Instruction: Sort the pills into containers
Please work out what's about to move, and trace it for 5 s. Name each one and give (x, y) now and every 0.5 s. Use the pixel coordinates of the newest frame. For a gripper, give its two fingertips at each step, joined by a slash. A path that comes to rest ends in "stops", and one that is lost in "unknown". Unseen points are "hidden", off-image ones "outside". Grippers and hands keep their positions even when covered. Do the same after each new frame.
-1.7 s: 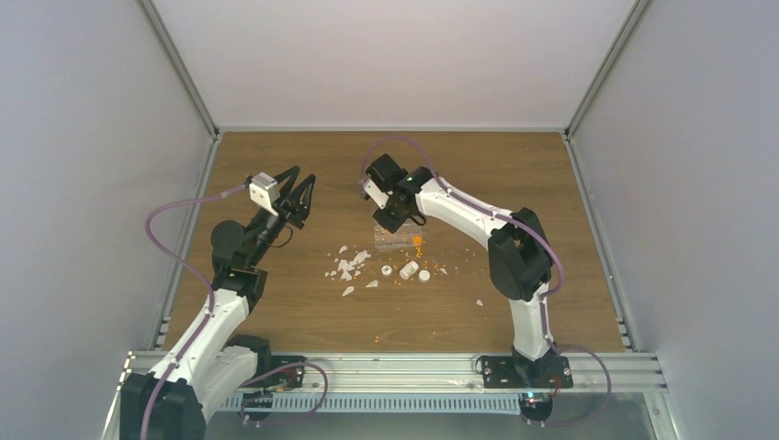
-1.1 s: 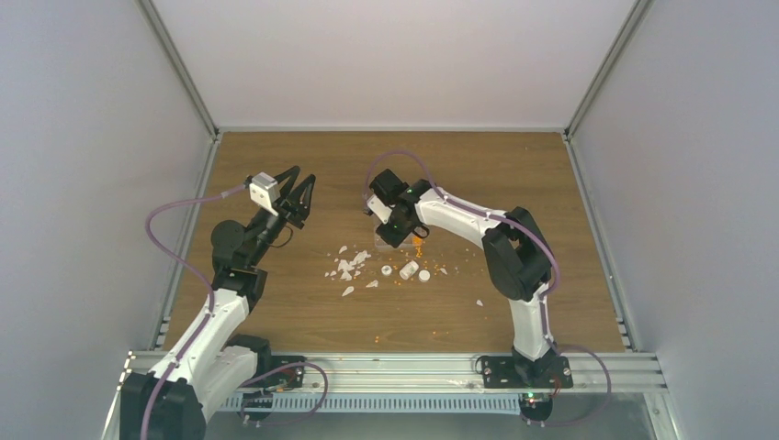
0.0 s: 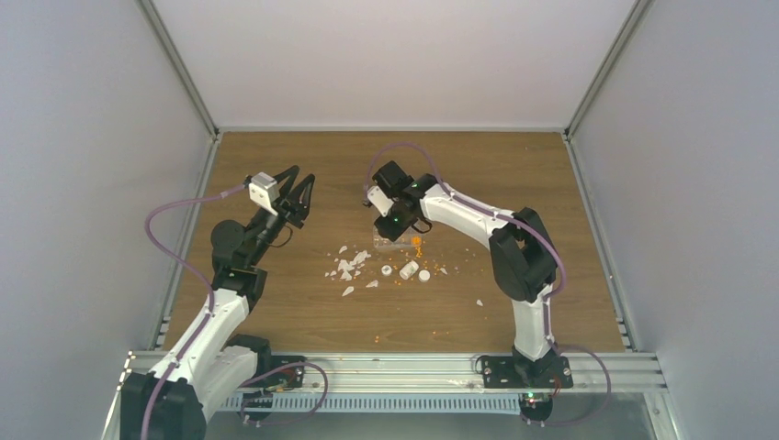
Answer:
left gripper: (298, 167)/(313, 175) (298, 167)/(314, 175) (298, 167)/(314, 175) (298, 167)/(314, 175) (298, 167)/(313, 175) (299, 167)/(315, 175) (316, 172)/(329, 180) (355, 196)/(361, 208) (387, 217)/(387, 231) (392, 220)/(392, 233) (393, 221)/(393, 233)
right gripper: (380, 231)/(392, 225) (386, 236)/(398, 230) (384, 237)/(397, 231) (384, 232)/(396, 226) (385, 231)/(397, 225) (385, 234)/(396, 227) (394, 233)/(404, 221) (395, 235)/(403, 219) stops

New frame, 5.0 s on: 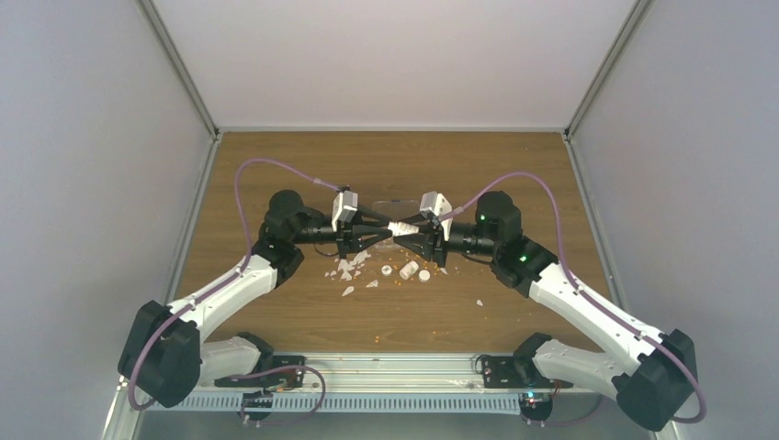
white pill bottle: (403, 228) (405, 230) (403, 222) (387, 191) hidden hidden hidden hidden (355, 225) stops
left gripper: (393, 221)/(393, 233) (396, 222)/(396, 235) (393, 215)/(392, 227) (375, 186)/(379, 195) (361, 200)/(370, 206) (350, 224)/(363, 227) (350, 226)/(365, 228) (354, 209)/(371, 213) (350, 190)/(365, 194) (328, 194)/(343, 199) (325, 191)/(341, 197)
right gripper: (393, 239)/(399, 220) (392, 241)/(398, 220) (396, 235)/(404, 214) (432, 215)/(447, 206) (439, 222)/(454, 217) (435, 224)/(451, 218) (432, 226)/(448, 219) (429, 228)/(445, 221) (431, 227)/(447, 221) (447, 222)/(463, 219) (468, 216)/(483, 216)

